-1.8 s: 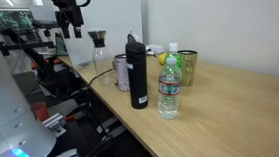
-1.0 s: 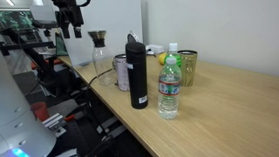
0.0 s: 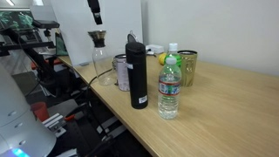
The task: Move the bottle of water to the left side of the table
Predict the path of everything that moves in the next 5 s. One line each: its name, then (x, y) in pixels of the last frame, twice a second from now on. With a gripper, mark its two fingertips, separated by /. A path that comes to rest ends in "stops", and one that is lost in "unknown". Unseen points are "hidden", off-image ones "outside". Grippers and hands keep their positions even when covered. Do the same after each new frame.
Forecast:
robot gripper: (99, 24)/(100, 23) (99, 23)/(101, 22) (99, 23)/(101, 22) (116, 12)/(121, 10) (128, 5)/(136, 1) outside (136, 34)/(167, 31) (136, 34)/(167, 31) (136, 33)/(168, 30) (140, 40)/(170, 37) (146, 52)/(174, 49)

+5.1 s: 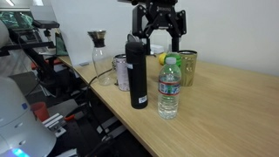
clear plastic water bottle: (169, 89) (169, 89) (169, 89) (169, 90) (175, 90) (185, 75) (196, 33) (187, 4) (162, 12) (144, 28) (136, 46)
robot gripper: (147, 55)/(175, 53) (145, 63)/(172, 61) (151, 70)/(174, 68) (158, 76)/(176, 75) (167, 75)/(181, 74) (176, 59)/(189, 56) outside outside outside (135, 18)/(140, 15) (128, 35)/(133, 33)

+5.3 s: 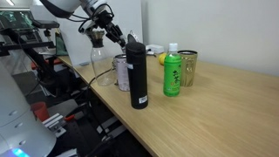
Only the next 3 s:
clear plastic water bottle: (130, 58) (125, 57) (120, 56) (118, 55) (122, 55) stops
robot gripper: (123, 47)/(128, 45) (119, 48)/(123, 45) (114, 49)/(118, 46) (112, 49)/(116, 45) (117, 46)/(120, 43) (125, 32)/(127, 28) (121, 14)/(124, 9)

